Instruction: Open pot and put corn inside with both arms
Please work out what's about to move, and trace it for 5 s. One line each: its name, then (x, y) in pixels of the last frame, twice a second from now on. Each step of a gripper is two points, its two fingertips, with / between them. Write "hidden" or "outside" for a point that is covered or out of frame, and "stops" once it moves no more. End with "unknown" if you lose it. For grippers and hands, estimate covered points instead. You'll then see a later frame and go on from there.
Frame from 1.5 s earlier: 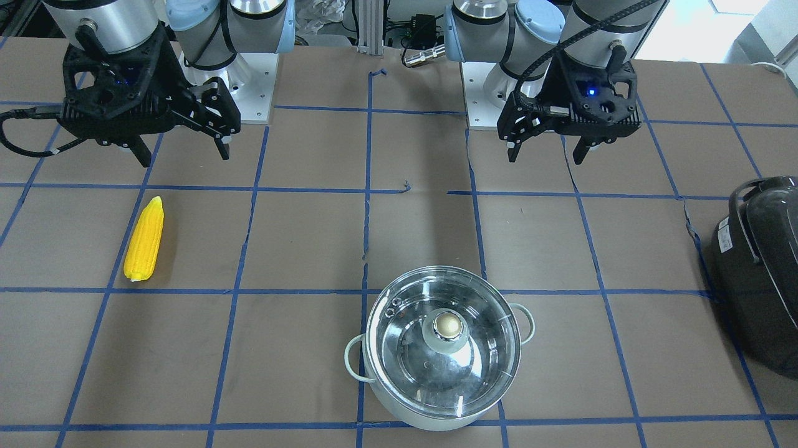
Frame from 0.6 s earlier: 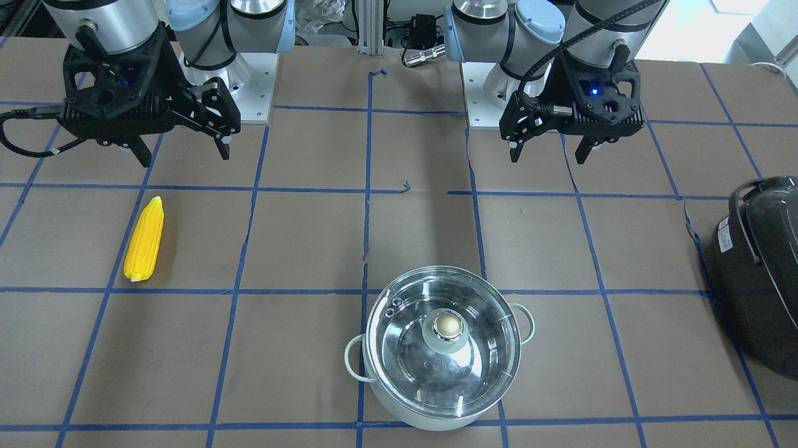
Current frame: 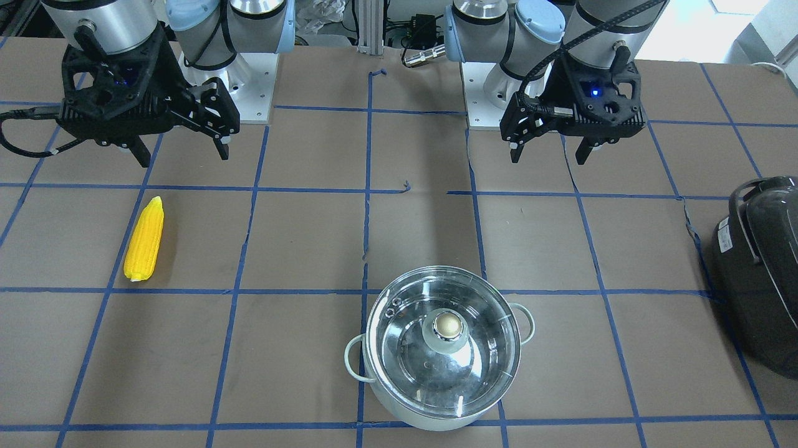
glass pot lid: (444, 340) (444, 340) (444, 340) (444, 340) (444, 340) (444, 340) (444, 340) (458, 342) (483, 346) (522, 343) (569, 336)
robot's left gripper: (575, 162)/(515, 161) (575, 163)/(516, 162) (575, 164)/(516, 163) (576, 182)/(516, 184) (534, 252)/(475, 256) (496, 317)/(437, 321) (482, 332)/(424, 335) (461, 331)/(431, 333) (474, 332)/(442, 334) (575, 338)/(543, 339) (650, 329)/(621, 327)
robot's right gripper: (224, 156)/(152, 163) (224, 156)/(152, 163) (224, 156)/(152, 163) (223, 156)/(151, 163) (223, 156)/(151, 163) (215, 161)/(143, 167) (169, 193)/(100, 196) (155, 255)/(98, 256) (168, 268)/(119, 270) (166, 259)/(119, 260) (167, 249)/(121, 250)

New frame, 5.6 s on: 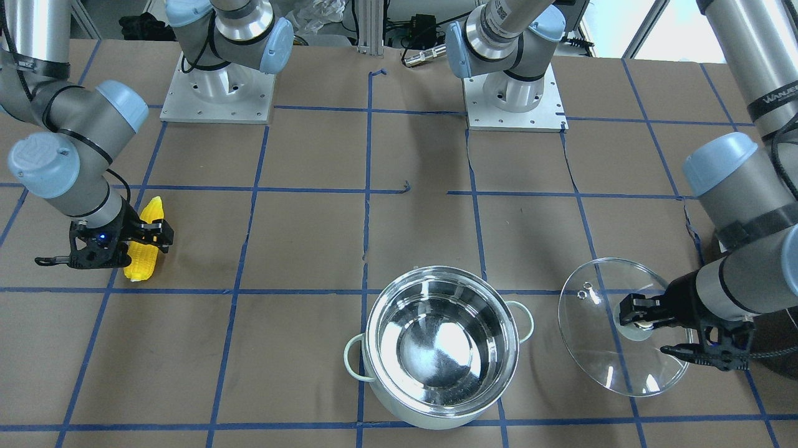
yellow corn cob: (145, 239) (174, 242) (204, 245) (265, 263) (359, 298) (432, 325) (434, 327) stops
glass pot lid: (626, 327) (618, 318) (610, 310) stops
robot's left gripper: (643, 322)/(617, 319) (625, 311)/(601, 307) (623, 303)/(599, 298) (629, 301)/(599, 293) (652, 297)/(605, 285) (621, 237)/(565, 225) (582, 179)/(523, 175) (577, 168)/(518, 168) (585, 179)/(525, 182) stops
robot's right gripper: (163, 249)/(133, 251) (157, 254)/(138, 255) (186, 257)/(168, 259) (274, 269)/(253, 269) (404, 314)/(382, 312) (445, 334)/(424, 332) (454, 333)/(434, 332) (450, 334)/(432, 334) (455, 339)/(424, 339) (465, 334)/(410, 335) (393, 320)/(333, 323)

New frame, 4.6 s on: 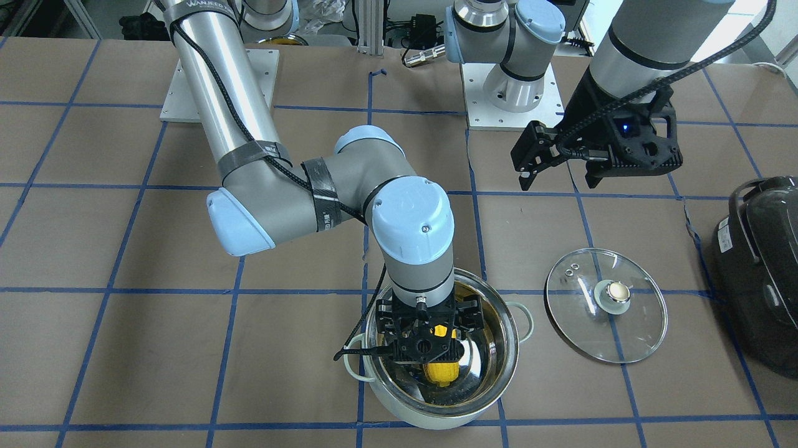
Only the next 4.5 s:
robot's right gripper: (458, 333)/(403, 334) (357, 310)/(296, 313) (222, 225)/(155, 231) (216, 160)/(145, 168) (216, 152)/(145, 160) (207, 145)/(135, 150) (203, 142)/(130, 146) (203, 143)/(131, 146) (211, 143)/(140, 145) (211, 145)/(142, 142)

